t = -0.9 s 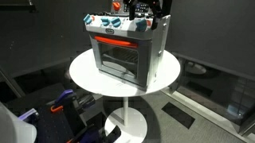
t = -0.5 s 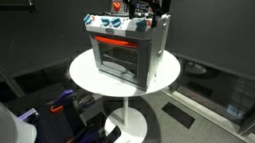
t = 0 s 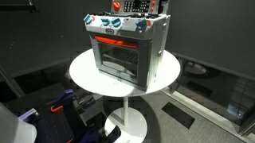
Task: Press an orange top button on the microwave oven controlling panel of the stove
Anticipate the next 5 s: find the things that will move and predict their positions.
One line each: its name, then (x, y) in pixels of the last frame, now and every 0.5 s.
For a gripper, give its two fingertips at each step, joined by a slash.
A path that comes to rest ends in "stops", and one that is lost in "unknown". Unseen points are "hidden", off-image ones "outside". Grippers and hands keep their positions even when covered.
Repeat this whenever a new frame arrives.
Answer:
black robot gripper: (137, 8)/(159, 14) (145, 1)/(167, 5) (149, 3)/(169, 6) (150, 5)/(170, 7) (151, 5)/(170, 6) (151, 4)/(170, 6) (152, 4)/(171, 5) (152, 2)/(172, 4) (152, 0)/(173, 1) outside outside

